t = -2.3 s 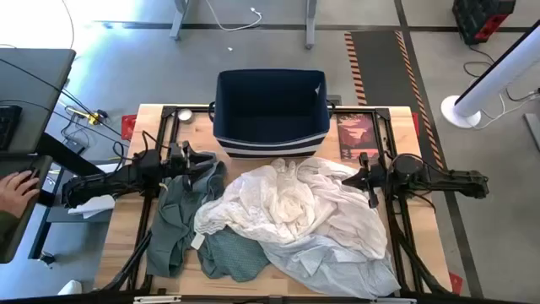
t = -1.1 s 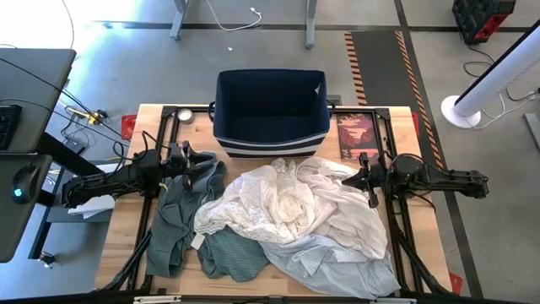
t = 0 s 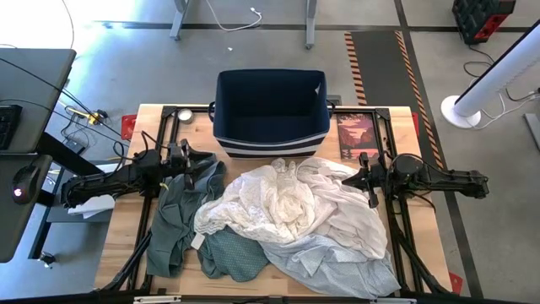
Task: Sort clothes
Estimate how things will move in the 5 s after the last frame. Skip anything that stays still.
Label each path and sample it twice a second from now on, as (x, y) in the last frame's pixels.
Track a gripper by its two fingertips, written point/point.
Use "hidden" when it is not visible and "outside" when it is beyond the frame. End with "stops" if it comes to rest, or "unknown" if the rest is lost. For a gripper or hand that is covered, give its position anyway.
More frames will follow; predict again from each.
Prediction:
white lace garment: (260, 206) (260, 206) (260, 206) (260, 206) (260, 206) (260, 206) (257, 201) (258, 117) (266, 80) (272, 109) (269, 124)
robot's right gripper: (341, 183)/(341, 183) (341, 182)/(341, 182) (341, 178)/(341, 178) (346, 148)/(346, 148) (280, 187)/(280, 186) (259, 204)/(265, 193) (261, 195)/(262, 194) (274, 69)/(275, 67) (277, 23)/(278, 22) (260, 80)/(264, 75) (294, 130)/(295, 125)

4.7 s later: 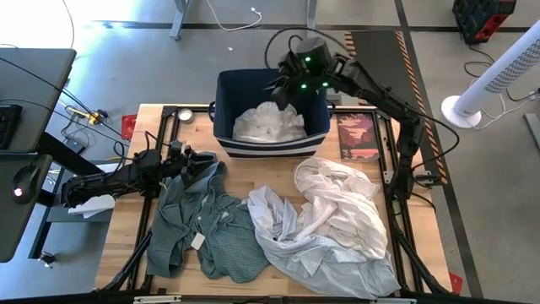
pale pink shirt: (341, 206) (341, 206) (340, 206) (335, 207) (283, 155) (262, 39) (277, 89) (280, 96) (281, 96) (281, 98) (279, 101)
light blue shirt: (319, 254) (319, 254) (319, 254) (319, 253) (315, 242) stops
robot's right gripper: (266, 91)/(270, 86) (315, 162)/(320, 156) (332, 195)/(341, 190) (323, 200)/(324, 199) (310, 95)/(310, 95) outside (273, 92)/(273, 92) (273, 115)/(277, 114) (311, 54)/(320, 51) (282, 110)/(287, 108) (271, 129)/(276, 125)

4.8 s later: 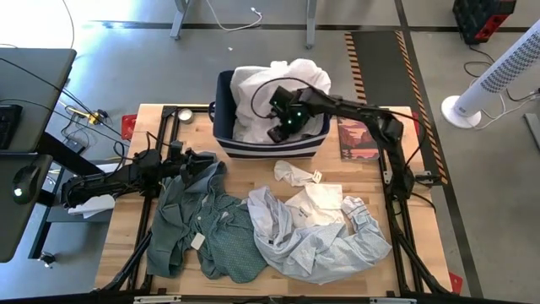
white lace garment: (269, 126) (267, 127) (267, 132) (267, 133) stops
pale pink shirt: (280, 100) (277, 102) (277, 103) (276, 111) (276, 119) (275, 127) stops
robot's right gripper: (278, 140)/(283, 136) (283, 93)/(290, 90) (280, 152)/(285, 149) (277, 142)/(282, 138) (270, 121)/(276, 117) (276, 139)/(281, 136) (269, 110)/(274, 104) (319, 161)/(324, 155) (316, 213)/(323, 201) (311, 220)/(315, 212) (314, 213)/(315, 213)

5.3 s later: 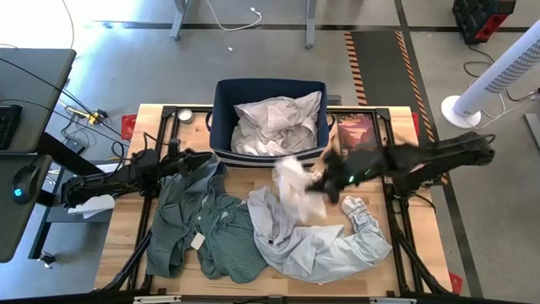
cream printed cloth: (299, 188) (286, 87) (270, 117) (273, 131) (275, 139) stops
white sock with tag: (294, 177) (294, 177) (294, 177) (294, 177) (294, 177) (292, 178) (287, 178) (282, 158) (280, 87) (275, 116) (277, 121)
robot's right gripper: (305, 188)/(305, 187) (303, 71)/(303, 70) (279, 116)/(283, 112) (310, 126)/(317, 117) (315, 205)/(316, 195) (298, 188)/(301, 179) (297, 197)/(297, 197) (282, 154)/(282, 154) (280, 89)/(282, 86) (276, 108)/(282, 104) (294, 110)/(299, 103)

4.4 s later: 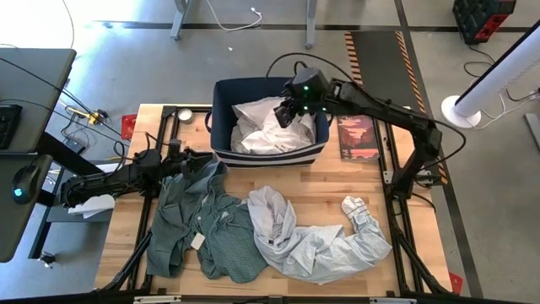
white sock with tag: (275, 115) (276, 120) (278, 126) (278, 126) (278, 126) (278, 126) (278, 126) (278, 126) (278, 126) hidden hidden
light blue shirt: (315, 242) (315, 242) (315, 242) (315, 242) (315, 242) (315, 242) (315, 241) (311, 229) (289, 175) (272, 69) (273, 120)
striped sock: hidden hidden hidden hidden hidden hidden hidden hidden (345, 233) (338, 244) (338, 244)
robot's left gripper: (212, 154)/(213, 157) (209, 150)/(209, 151) (206, 169)/(207, 170) (208, 186)/(208, 186) (206, 192)/(206, 192) (203, 196)/(203, 196) (202, 199)/(202, 199) (210, 181)/(210, 181) (209, 152)/(209, 152) (210, 139)/(210, 139) (210, 138)/(210, 138)
robot's right gripper: (275, 109)/(281, 104) (290, 107)/(295, 100) (304, 138)/(308, 130) (321, 216)/(321, 204) (322, 241)/(322, 230) (315, 250)/(314, 234) (317, 261)/(315, 247) (318, 236)/(319, 235) (293, 141)/(293, 140) (280, 39)/(281, 38) (265, 104)/(266, 103)

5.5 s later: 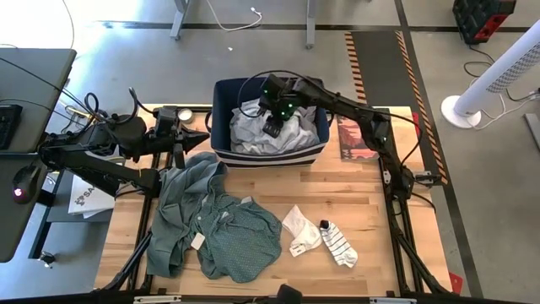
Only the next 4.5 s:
white ankle sock: (302, 231) (302, 231) (302, 231) (302, 231) (301, 231) (293, 202) (281, 152) (269, 103) (276, 96) (276, 96)
robot's left gripper: (209, 134)/(209, 134) (208, 129)/(208, 129) (205, 121)/(205, 121) (205, 122)/(205, 122) (206, 125)/(206, 125) (207, 125)/(207, 125) stops
robot's right gripper: (270, 125)/(274, 119) (283, 105)/(289, 95) (312, 144)/(315, 131) (324, 231)/(319, 218) (308, 238)/(303, 228) (304, 215)/(304, 215) (278, 108)/(278, 108) (276, 98)/(282, 93) (295, 123)/(299, 116) (332, 209)/(334, 201)

